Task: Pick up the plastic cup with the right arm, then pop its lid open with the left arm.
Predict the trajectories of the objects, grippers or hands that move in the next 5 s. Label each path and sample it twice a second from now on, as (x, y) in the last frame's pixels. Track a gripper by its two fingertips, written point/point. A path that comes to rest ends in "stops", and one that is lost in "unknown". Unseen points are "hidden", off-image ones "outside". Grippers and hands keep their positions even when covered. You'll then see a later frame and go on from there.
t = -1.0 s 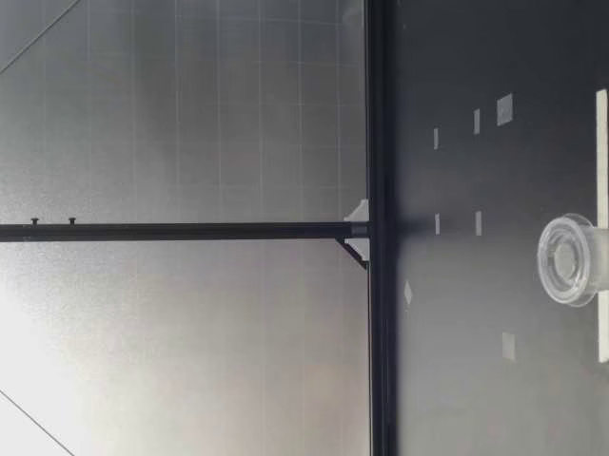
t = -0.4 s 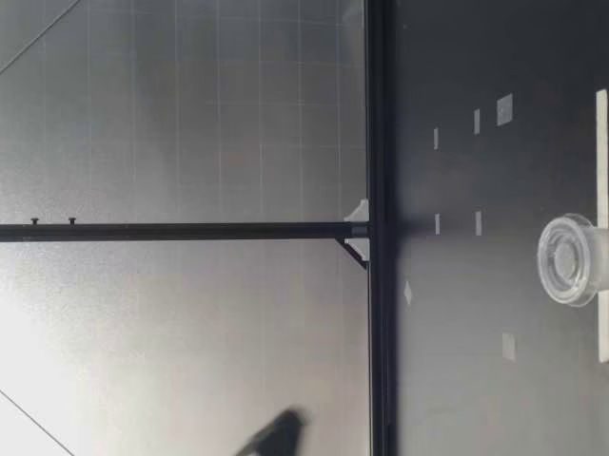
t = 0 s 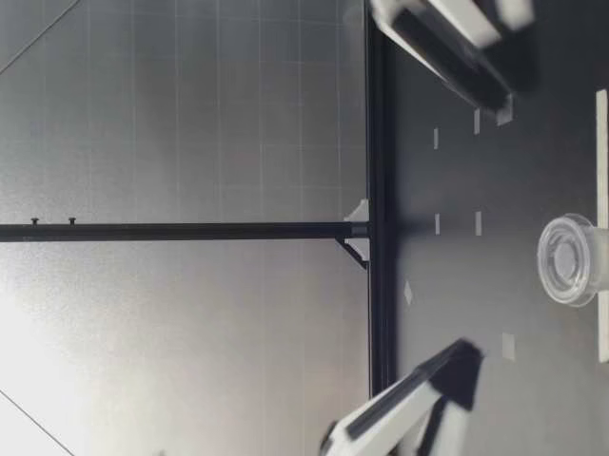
clear plastic cup: (580, 259) (580, 259) (580, 259) (580, 259) (583, 253) (585, 248) (567, 251) (426, 216) (280, 167) (365, 180) (427, 189)
clear plastic lid: (568, 259) (568, 259) (568, 259) (568, 259) (574, 264) (579, 269) (561, 271) (412, 229) (247, 168) (299, 133) (339, 95)
left gripper: (478, 351)/(463, 340) (535, 316)/(520, 306) (552, 303)/(538, 294) (555, 300)/(540, 291) (568, 294)/(554, 285) (581, 290)/(567, 280) (562, 293)/(548, 284) (399, 313)/(401, 312) (246, 296)/(329, 286) (209, 281)/(320, 269) (185, 269)/(312, 256)
right gripper: (529, 90)/(499, 109) (590, 183)/(557, 183) (607, 215)/(582, 211) (607, 224)/(594, 220) (607, 233)/(588, 226) (607, 243)/(582, 231) (595, 245)/(568, 235) (472, 208)/(440, 194) (320, 172)/(312, 160) (416, 192)/(394, 179) (486, 208)/(453, 195)

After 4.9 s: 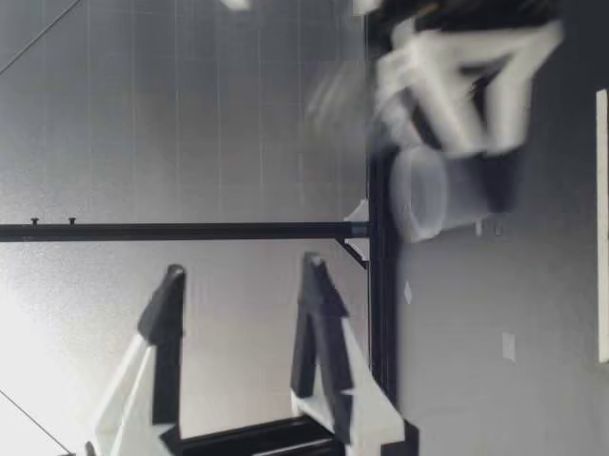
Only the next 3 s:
clear plastic cup: (440, 192) (338, 171) (317, 174) (324, 176) (328, 177) stops
clear plastic lid: (344, 103) (297, 40) (272, 36) (278, 39) (282, 40) stops
left gripper: (177, 267)/(312, 255) (243, 286)/(311, 268) (337, 303)/(324, 278) (338, 303)/(324, 278) (339, 303)/(324, 278) (342, 302)/(327, 278) (345, 302)/(330, 278)
right gripper: (501, 210)/(466, 196) (383, 197)/(360, 188) (355, 202)/(346, 193) (364, 204)/(353, 194) (369, 204)/(357, 195) stops

